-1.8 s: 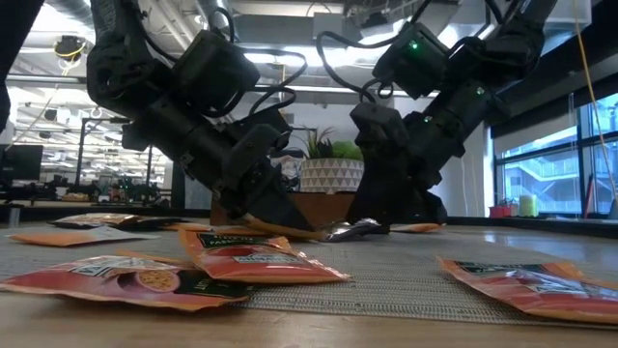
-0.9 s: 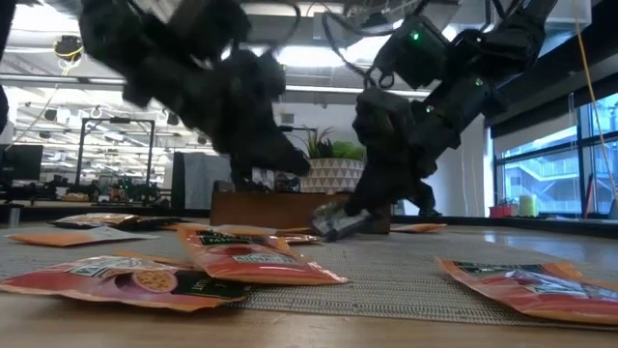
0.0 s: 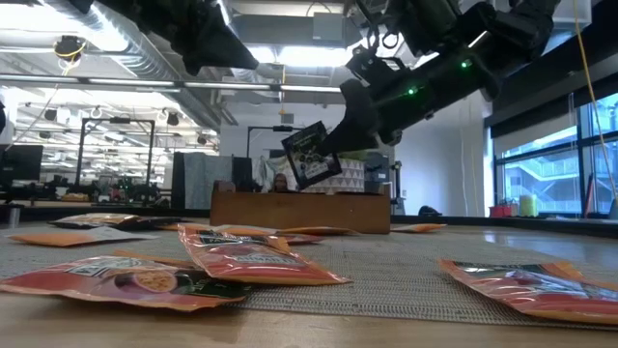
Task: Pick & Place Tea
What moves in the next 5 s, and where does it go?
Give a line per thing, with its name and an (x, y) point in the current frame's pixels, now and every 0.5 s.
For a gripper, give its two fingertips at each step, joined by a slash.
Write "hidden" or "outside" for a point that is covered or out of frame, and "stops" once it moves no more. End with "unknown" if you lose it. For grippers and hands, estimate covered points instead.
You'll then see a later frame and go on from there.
dark tea packet: (312, 156) (302, 151) (300, 159) (303, 159) (303, 171) (303, 184) (305, 199) stops
robot's left gripper: (257, 65)/(258, 65) (256, 68)/(256, 68) (255, 70)/(255, 70) (255, 70)/(255, 70) (254, 72)/(254, 72) (253, 81)/(253, 81) (254, 85)/(254, 85) (253, 86)/(253, 86) (262, 118)/(262, 117) (269, 134)/(269, 134) (268, 135)/(268, 135)
robot's right gripper: (318, 151)/(318, 151) (308, 142)/(308, 142) (306, 156)/(306, 156) (311, 156)/(311, 156) (311, 168)/(312, 168) (306, 174)/(306, 174) (307, 174)/(315, 174) (303, 133)/(311, 133) (369, 147)/(370, 151) (342, 194)/(345, 193) (339, 191)/(343, 189)

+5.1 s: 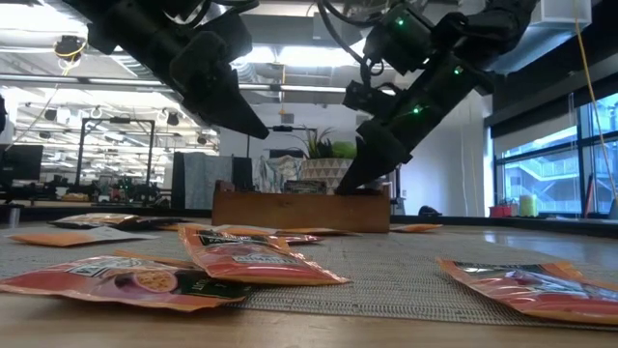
white and orange Tazo tea packet: (319, 231) (319, 231) (319, 231) (319, 231) (319, 231) (321, 231) (322, 229) (319, 226) (316, 225) (315, 222) (317, 217)
red passion fruit tea packet: (126, 283) (126, 283) (126, 283) (126, 283) (126, 283) (126, 283) (126, 283) (126, 283) (115, 284) (108, 285) (108, 285)
robot's left gripper: (268, 135)/(268, 135) (268, 135)/(268, 135) (268, 135)/(268, 135) (244, 151)/(244, 151) (286, 183)/(286, 183) (304, 230)/(304, 230) (296, 239)/(296, 239) (293, 243)/(293, 243) (290, 247)/(290, 247) (286, 250)/(286, 250) (286, 250)/(286, 250)
robot's right gripper: (339, 191)/(343, 189) (342, 191)/(347, 188) (343, 190)/(348, 187) (329, 156)/(333, 156) (320, 165)/(327, 172) (336, 196)/(348, 204) (341, 222)/(354, 229) (344, 224)/(358, 231) (343, 224)/(356, 231) (332, 216)/(343, 223) (328, 213)/(343, 226)

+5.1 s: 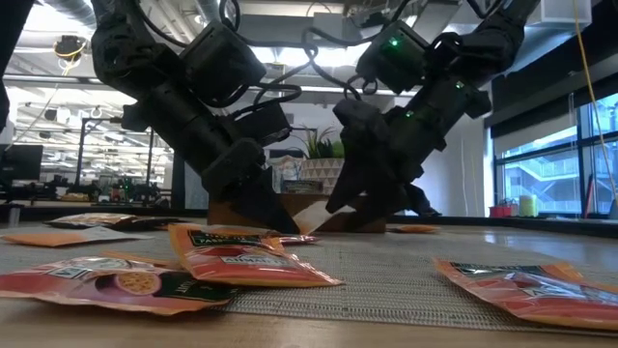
white and orange Tazo tea packet: (317, 217) (318, 217) (317, 217) (304, 215) (289, 190) (264, 116) (246, 149) (246, 174) (247, 183) (244, 190) (239, 196)
red passion fruit tea packet: (108, 285) (108, 285) (108, 285) (45, 293) (19, 297) stops
red Ahmad tea packet: (245, 259) (245, 259) (245, 259) (192, 263) (171, 265) stops
red Ahmad tea packet: (541, 292) (541, 292) (541, 292) (520, 303) (512, 307) stops
red foil tea packet: (284, 240) (284, 240) (284, 240) (265, 240) (257, 241) stops
grey woven placemat: (285, 263) (285, 263) (285, 263) (271, 268) (266, 271) stops
robot's left gripper: (286, 251)/(286, 251) (285, 251)/(285, 251) (285, 251)/(285, 251) (285, 244)/(285, 245) (267, 158)/(267, 158) (214, 71)/(214, 70) (200, 70)/(200, 69) (201, 74)/(201, 73) (201, 74)/(201, 74) (201, 74)/(201, 74) (198, 91)/(198, 90)
robot's right gripper: (327, 211)/(345, 228) (314, 199)/(336, 218) (314, 198)/(333, 217) (322, 206)/(326, 210) (315, 177)/(316, 178) (282, 98)/(282, 98) (262, 139)/(262, 139) (260, 160)/(260, 160) (261, 167)/(262, 167) (264, 160)/(268, 160) (278, 102)/(281, 104)

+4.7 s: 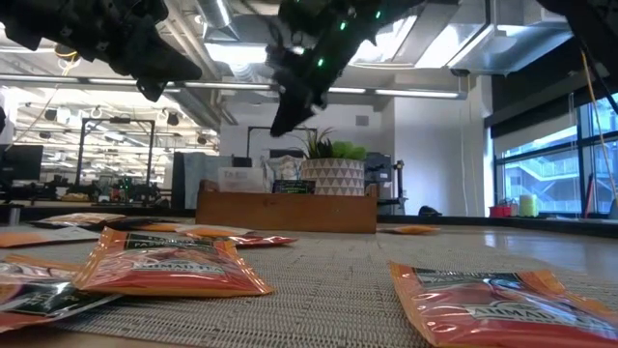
white and orange Tazo tea packet: (242, 192) (238, 199) (235, 203) (235, 203) (235, 203) (235, 202) (235, 201) (236, 193) (236, 195) (235, 200) (235, 203)
robot's left gripper: (201, 74)/(201, 73) (198, 113)/(198, 113) (226, 146)/(226, 146) (227, 198)/(227, 198) (229, 198)/(229, 198) (244, 185)/(244, 185) (244, 180)/(244, 180) (244, 168)/(244, 168) (248, 160)/(248, 161) (245, 186)/(245, 186) (243, 193)/(243, 193)
robot's right gripper: (272, 133)/(275, 133) (269, 109)/(272, 111) (262, 143)/(265, 143) (317, 159)/(319, 157) (370, 84)/(370, 90) (381, 90)/(381, 97) stops

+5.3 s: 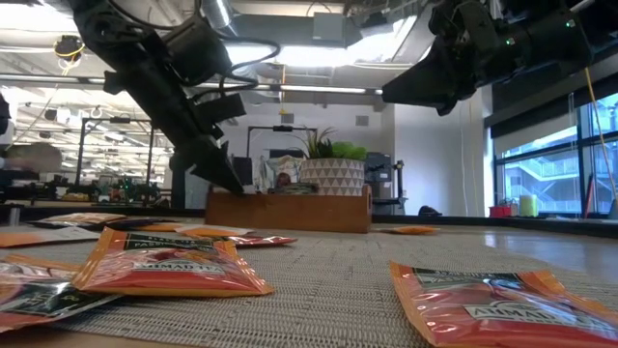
dark tea packet: (295, 204) (296, 204) (296, 204) (295, 204) (295, 204) (295, 204) hidden hidden (288, 204) stops
wooden tea box: (288, 211) (288, 211) (287, 211) (286, 211) (286, 211) (286, 211) (286, 211) (285, 211) (280, 211) (276, 211) (274, 212)
red passion fruit tea packet: (19, 297) (19, 297) (19, 297) (19, 297) (19, 297) (19, 297) (19, 297) (19, 297) (12, 301) (17, 319) (19, 327)
red Ahmad tea packet: (171, 265) (171, 265) (171, 265) (171, 265) (171, 265) (171, 265) (171, 265) (171, 265) (161, 267) (198, 287) (212, 295)
red Ahmad tea packet: (512, 307) (512, 307) (512, 307) (512, 307) (512, 307) (512, 307) (512, 307) (512, 307) (516, 313) (572, 323) (594, 327)
grey woven placemat: (266, 271) (266, 271) (266, 271) (266, 271) (266, 271) (266, 271) (266, 271) (266, 271) (263, 273) (272, 278) (275, 280)
robot's left gripper: (242, 191)/(242, 191) (243, 186)/(243, 186) (244, 184)/(244, 184) (250, 179)/(250, 179) (250, 180)/(250, 180) (249, 181)/(249, 181) (249, 181)/(249, 181) (249, 181)/(249, 181) (248, 180)/(248, 180) (248, 176)/(248, 176) (253, 131)/(253, 131)
robot's right gripper: (381, 92)/(381, 98) (381, 93)/(381, 99) (382, 96)/(382, 102) (366, 95)/(366, 101) (290, 141)/(295, 142) (270, 185)/(286, 181) (276, 200)/(285, 198) (285, 204)/(288, 204) (283, 207)/(284, 206) (278, 207)/(280, 206) (261, 172)/(267, 171)

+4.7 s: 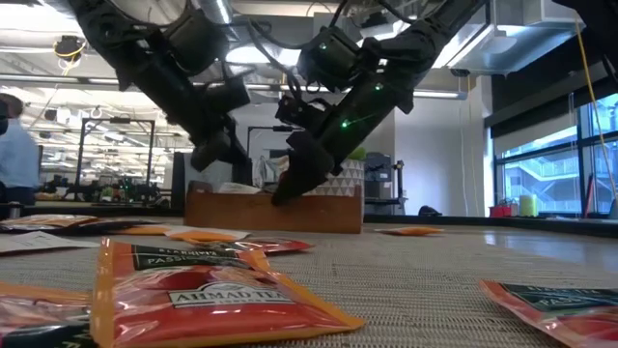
white and orange Tazo tea packet: (409, 231) (409, 231) (409, 231) (409, 231) (409, 231) (409, 231) (411, 224) (390, 210) (329, 200) (268, 189) (232, 192)
robot's left gripper: (252, 164)/(252, 164) (253, 117)/(253, 117) (288, 108)/(288, 108) (298, 129)/(298, 129) (295, 135)/(295, 135) (295, 136)/(295, 136) (292, 142)/(291, 142) (279, 108)/(279, 108) (222, 48)/(222, 48) (200, 68)/(200, 68) (199, 70)/(199, 70)
robot's right gripper: (274, 204)/(279, 203) (275, 143)/(280, 145) (379, 137)/(381, 142) (396, 205)/(405, 209) (402, 236)/(409, 237) (415, 245)/(419, 245) (413, 239)/(413, 239) (396, 160)/(396, 160) (312, 92)/(312, 92) (242, 143)/(242, 143) (238, 168)/(240, 168)

